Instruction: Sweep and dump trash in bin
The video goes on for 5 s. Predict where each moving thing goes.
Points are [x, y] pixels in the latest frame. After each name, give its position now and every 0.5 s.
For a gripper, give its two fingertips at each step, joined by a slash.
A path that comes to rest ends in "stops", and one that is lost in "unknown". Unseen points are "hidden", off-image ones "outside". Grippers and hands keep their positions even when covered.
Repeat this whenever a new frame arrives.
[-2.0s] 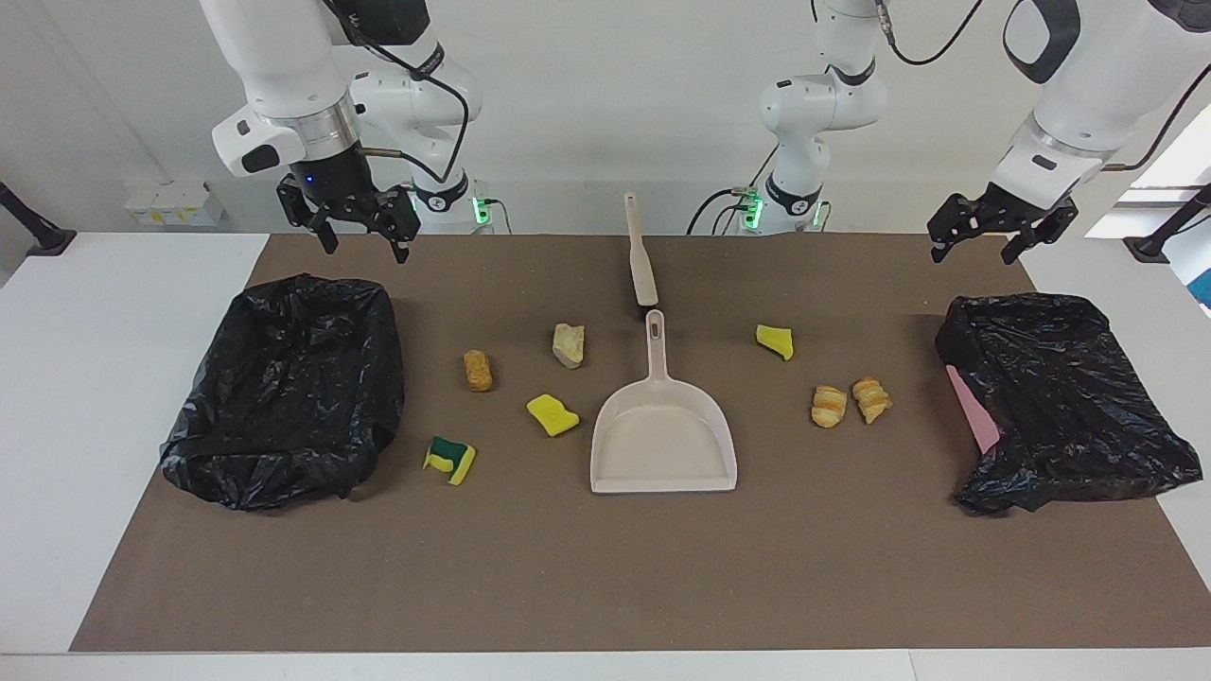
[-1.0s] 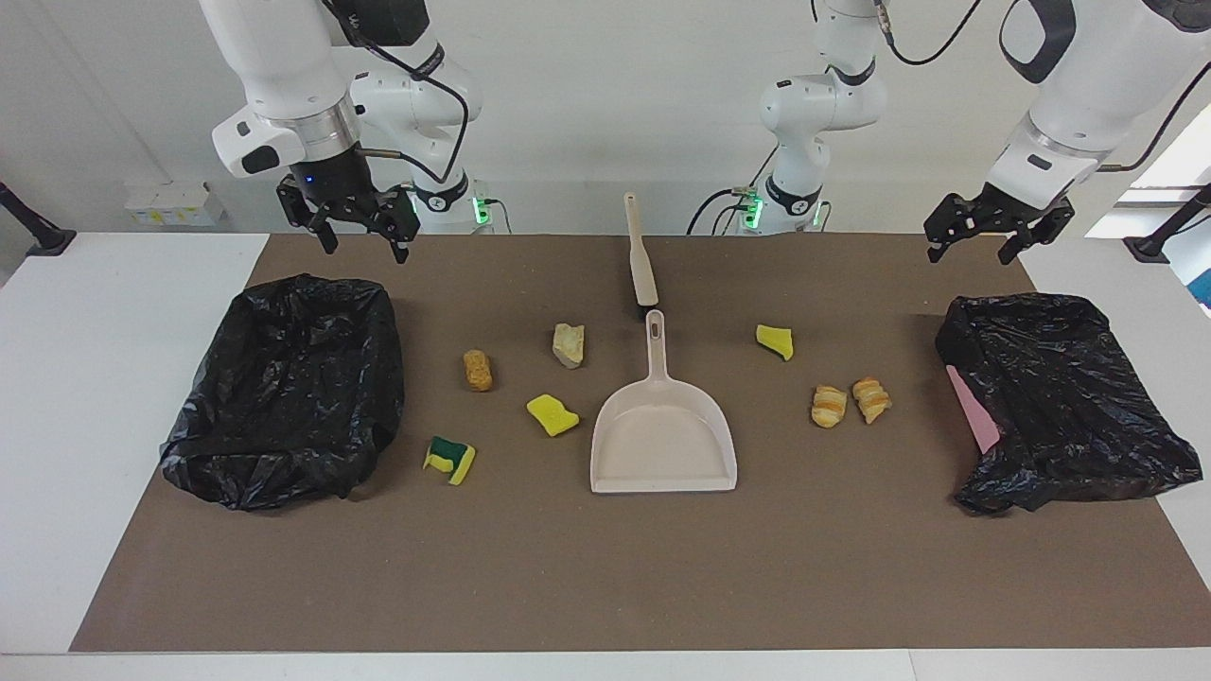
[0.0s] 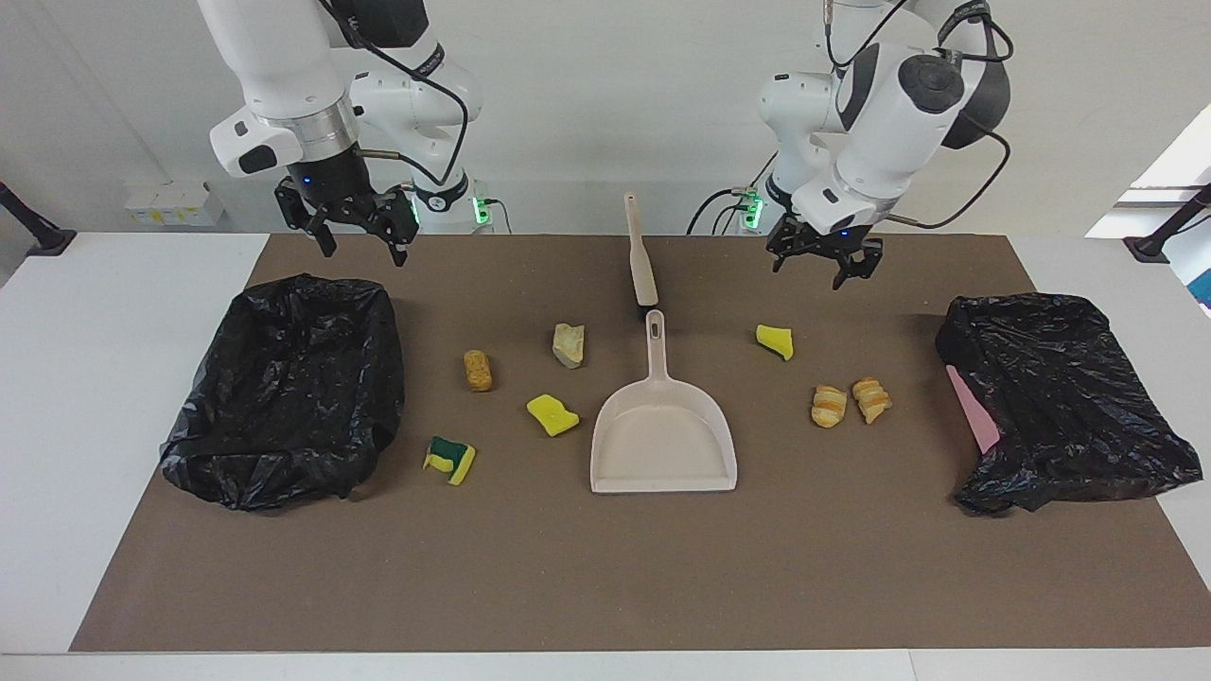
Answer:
beige dustpan: [662, 424] [662, 424] [662, 424] [662, 424] [662, 424] [662, 424] [662, 424] [662, 423] [661, 414] [656, 399] [645, 391]
beige hand brush: [641, 261] [641, 261] [641, 261] hidden hidden hidden hidden [708, 278] [775, 304] [846, 332] [902, 350]
robot's left gripper: [777, 269]/[832, 285] [697, 268]/[744, 282] [626, 240]/[670, 249] [611, 226]/[653, 233] [621, 232]/[647, 235] [628, 234]/[640, 235] [651, 237]/[663, 237] [692, 253]/[705, 253] [753, 267]/[766, 266] [820, 295]/[834, 293] [878, 317]/[891, 315]
robot's right gripper: [333, 254]/[398, 263] [378, 297]/[442, 302] [512, 343]/[573, 343] [592, 350]/[648, 350] [624, 366]/[676, 366] [637, 364]/[679, 363] [651, 362]/[668, 362] [645, 364]/[662, 363] [615, 364]/[631, 357] [590, 364]/[598, 351] [582, 362]/[588, 349]

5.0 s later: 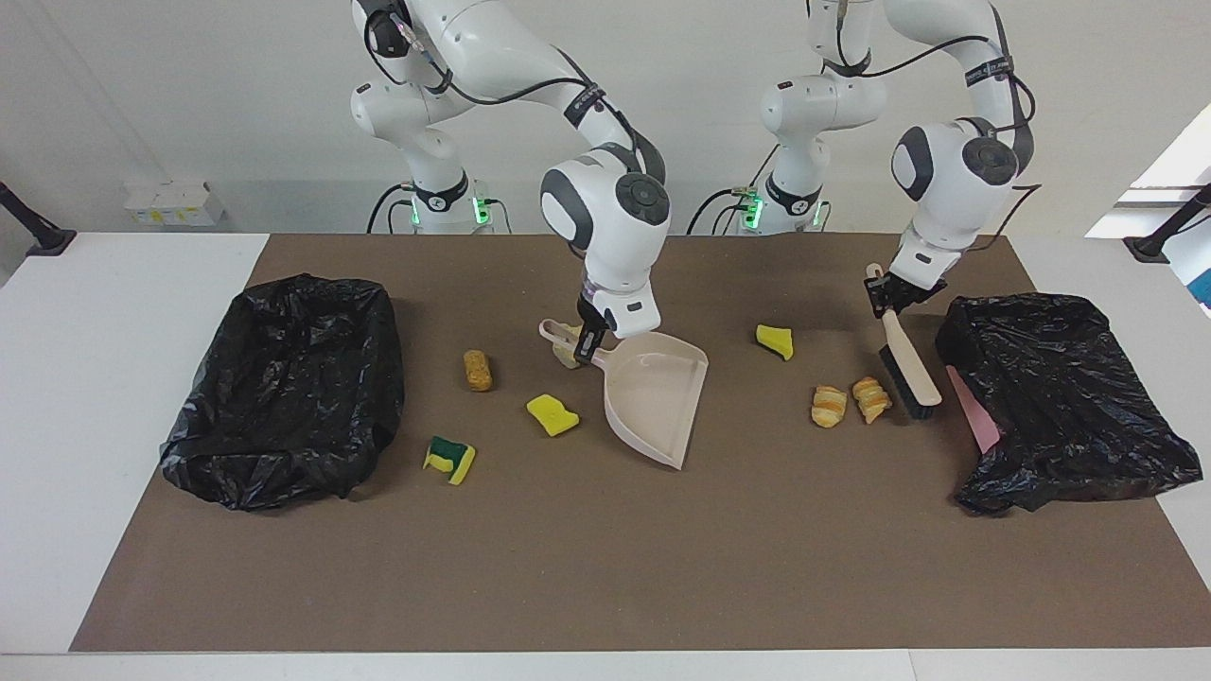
beige dustpan: [645, 392] [645, 384] [651, 377] [652, 375] [655, 373] [658, 371] [658, 371] [658, 371] [659, 371] [659, 373] [626, 378]
beige hand brush: [903, 350] [861, 361] [776, 378] [734, 360] [767, 350] [821, 314] [801, 310] [750, 324] [698, 333] [738, 344] [733, 334]
round striped pastry: [829, 405] [810, 409] [720, 416] [654, 404] [658, 401] [666, 397] [666, 397] [666, 398] [666, 399] [667, 401] [636, 410]
long striped pastry: [870, 399] [840, 399] [750, 406] [679, 387] [670, 381] [673, 377] [674, 376] [673, 376] [672, 375] [675, 377] [647, 384]
small yellow sponge piece: [774, 340] [774, 340] [774, 340] [774, 340] [774, 340] [774, 340] [774, 340] [732, 349] [674, 346] [680, 350] [655, 355]
robot's left gripper: [878, 316]/[892, 315] [839, 328]/[852, 327] [763, 342]/[776, 344] [709, 321]/[722, 326] [758, 307]/[771, 309] [800, 273]/[812, 271] [776, 279]/[788, 276] [713, 296]/[725, 295] [676, 298]/[688, 298] [716, 311]/[729, 310] [709, 300]/[721, 299]
robot's right gripper: [582, 363]/[588, 349] [584, 361]/[588, 348] [591, 358]/[593, 344] [591, 358]/[593, 344] [593, 362]/[594, 348] [597, 367]/[596, 353] [597, 367]/[596, 353] [597, 367]/[596, 353] [597, 368]/[595, 354] [598, 371]/[596, 357] [559, 376]/[559, 361]

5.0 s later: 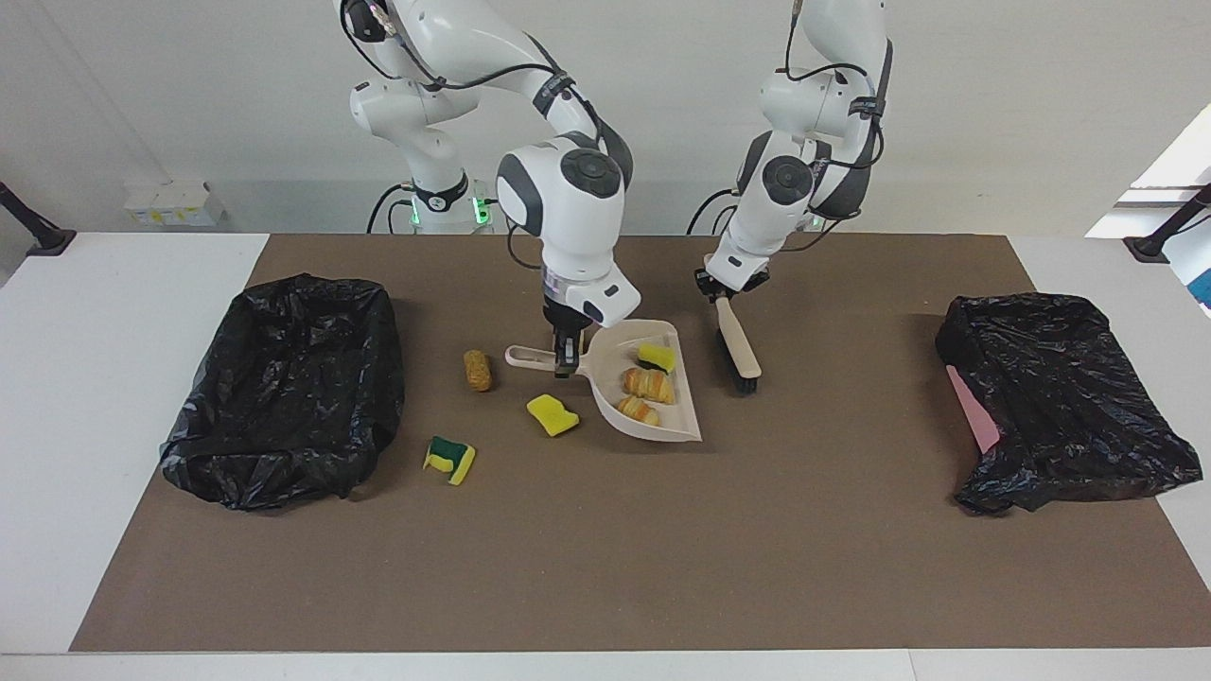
beige dustpan: [628, 378] [506, 362] [380, 349] [273, 332] [238, 332] [230, 343] [225, 334] [231, 334] [365, 385] [520, 434] [604, 447]
beige hand brush: [734, 335] [699, 300] [692, 289] [684, 289] [676, 285] [674, 284] [674, 284] [674, 284] [674, 284] [674, 284] hidden
round striped pastry: [638, 411] [512, 395] [382, 383] [273, 368] [263, 376] [298, 390] [306, 393] [299, 395] hidden [299, 395] [299, 395]
long striped pastry: [649, 384] [533, 367] [410, 353] [305, 338] [280, 344] [317, 358] [327, 361] [327, 359] hidden [327, 359] [327, 359]
small yellow sponge piece: [657, 356] [546, 336] [428, 321] [322, 307] [300, 315] [326, 333] [336, 333] [335, 329] hidden [335, 329] [335, 329]
robot's left gripper: [710, 300]/[722, 299] [675, 259]/[688, 258] [671, 255]/[684, 253] [666, 259]/[689, 256] [679, 289]/[723, 284] [743, 321]/[790, 319] [844, 323]/[896, 325] [906, 298]/[965, 296] [921, 267]/[984, 265] stops
robot's right gripper: [561, 376]/[560, 362] [430, 353]/[433, 337] [279, 341]/[287, 325] [169, 315]/[177, 298] [139, 301]/[145, 284] [144, 306]/[154, 290] [148, 279]/[159, 263] [123, 266]/[136, 251] [284, 318]/[301, 307] [478, 360]/[497, 354] [593, 368]/[612, 367]

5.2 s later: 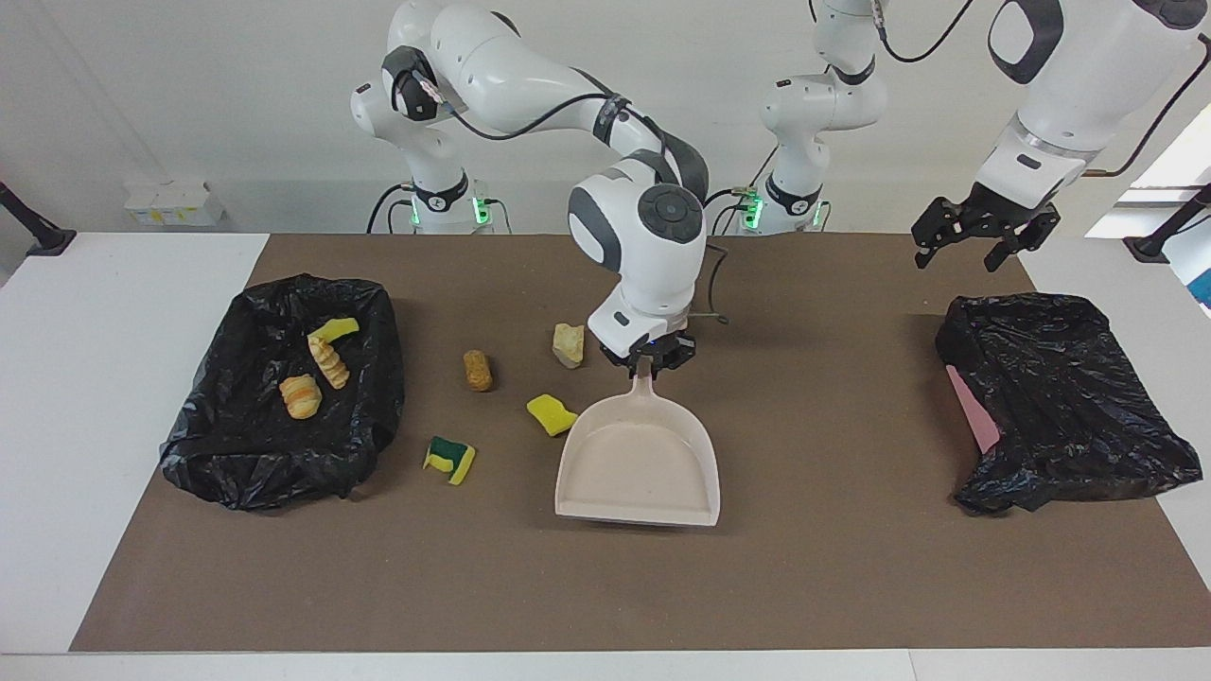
beige dustpan: [640, 452] [688, 449] [700, 444] [698, 441] [698, 441] [698, 441] [698, 441] [698, 441] [697, 447] [701, 450] [722, 455]
robot's left gripper: [924, 264]/[988, 266] [922, 265]/[986, 267] [914, 270]/[978, 274] [893, 300]/[955, 305] [840, 328]/[900, 337] [754, 351]/[810, 362] [685, 364]/[738, 372] [673, 370]/[713, 374] [687, 377]/[704, 378] [692, 379]/[710, 381] [704, 381]/[722, 384]
robot's right gripper: [632, 375]/[650, 376] [682, 379]/[700, 379] [686, 376]/[705, 376] [672, 366]/[718, 365] [652, 275]/[704, 273] [639, 242]/[688, 240] [647, 247]/[692, 246] [653, 244]/[694, 243] [658, 240]/[695, 241] [665, 242]/[684, 243] [670, 240]/[681, 240]

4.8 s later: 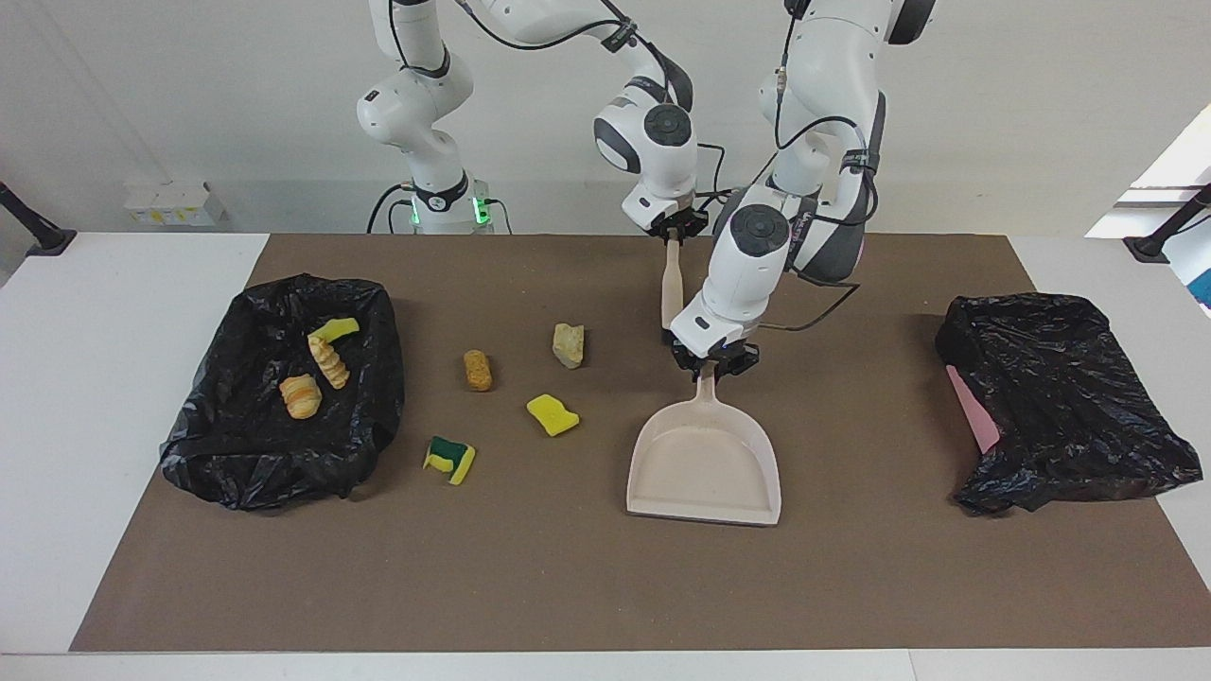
beige dustpan: [704, 452] [744, 459] [757, 454] [746, 434] [725, 400] [699, 372] [676, 357] stops
beige hand brush: [672, 282] [644, 274] [572, 275] [485, 294] [431, 331] [422, 370] [458, 386] [539, 361] [597, 334] [617, 320] [567, 325]
large yellow sponge piece: [551, 414] [551, 414] [551, 414] [551, 414] [551, 414] [551, 414] [557, 413] [589, 408] [630, 397] [651, 388] [643, 388]
green and yellow sponge: [448, 458] [448, 458] [448, 458] [448, 458] [448, 458] [454, 458] [482, 457] [557, 442] [588, 428] stops
golden brown nugget: [477, 371] [477, 371] [477, 371] [477, 371] [477, 371] [477, 371] [484, 368] [520, 353] [534, 352] stops
pale bread chunk: [568, 344] [568, 344] [568, 344] [568, 344] [568, 344] [568, 344] [568, 344] [571, 341] [600, 327] [608, 324] [611, 335]
robot's left gripper: [695, 380]/[712, 382] [737, 380]/[755, 384] [782, 376]/[800, 384] [806, 373]/[821, 385] [801, 360]/[808, 376] [772, 342]/[777, 357] [741, 330]/[746, 343] [734, 323]/[739, 336] stops
robot's right gripper: [668, 243]/[680, 243] [663, 230]/[676, 230] [584, 222]/[597, 224] [494, 243]/[507, 247] [441, 280]/[454, 284] [424, 320]/[438, 323] [460, 331]/[474, 332] [530, 307]/[544, 307] [582, 282]/[595, 280] [604, 262]/[617, 260] [551, 265]/[565, 265]

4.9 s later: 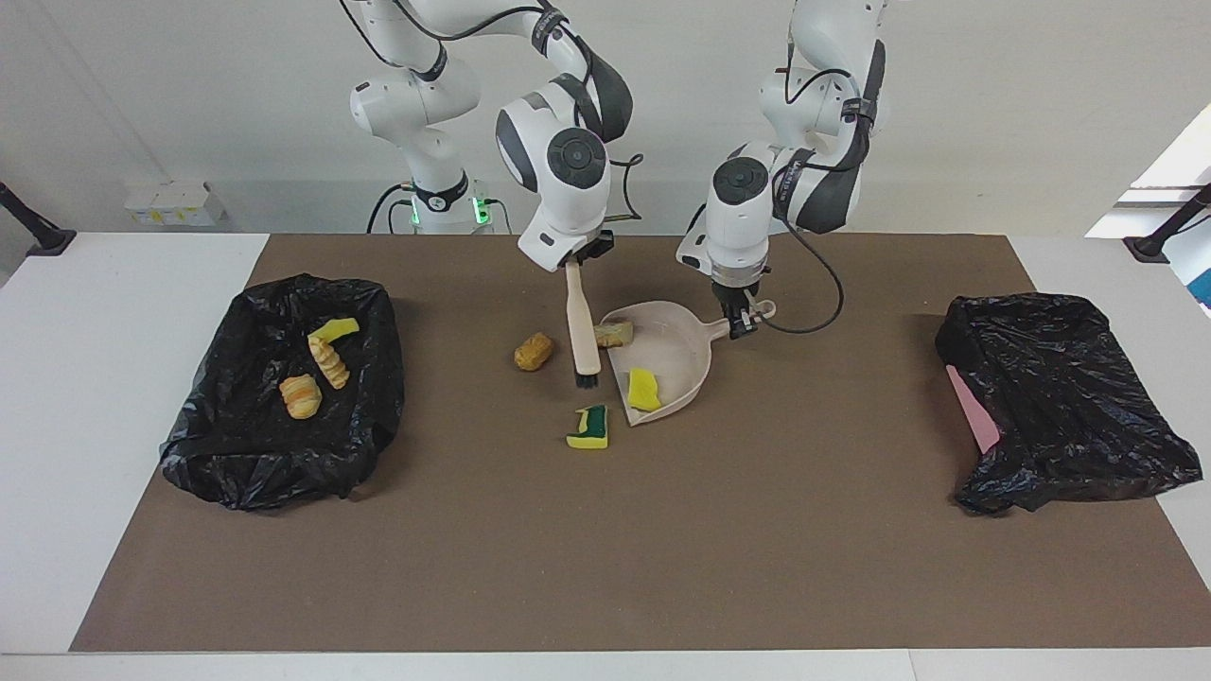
beige dustpan: [668, 356] [668, 356] [666, 356] [666, 356] [666, 356] [666, 357] [666, 359] [668, 361] [689, 371] [739, 379] [800, 369]
beige hand brush: [579, 322] [504, 340] [535, 329] [636, 322] [602, 344] [551, 395] [569, 402] [608, 366] [601, 343] [610, 324] [640, 291]
large yellow sponge piece: [643, 388] [643, 388] [643, 388] [663, 395] [664, 395] [666, 395] [671, 397] [676, 389] [700, 396] [749, 406] [812, 399]
green and yellow sponge: [588, 428] [588, 428] [588, 428] [588, 428] [588, 428] [588, 428] [609, 419] [646, 387] [665, 384] [706, 389] [764, 376]
golden brown nugget: [534, 352] [534, 352] [558, 348] [662, 363] [663, 363] [664, 363] [667, 366] [681, 361] [706, 369] [754, 378] [817, 371]
pale bread chunk: [611, 335] [609, 337] [609, 337] [660, 329] [656, 329] [656, 331] [657, 333] [658, 333] [679, 342] [726, 346] [785, 333]
robot's left gripper: [729, 325]/[735, 338] [728, 325]/[735, 338] [727, 324]/[733, 337] [727, 324]/[733, 336] [727, 324]/[734, 336] [728, 324]/[735, 336] [728, 322]/[736, 335] [728, 324]/[736, 336] [753, 337]/[761, 349] [806, 350]/[813, 364] [879, 342]/[888, 357]
robot's right gripper: [563, 264]/[577, 263] [506, 283]/[519, 286] [534, 277]/[547, 279] [625, 273]/[637, 272] [595, 282]/[609, 281] [522, 338]/[536, 336] [535, 351]/[549, 348] [584, 302]/[596, 298] [571, 285]/[584, 282] [588, 266]/[601, 266] [628, 243]/[640, 243]

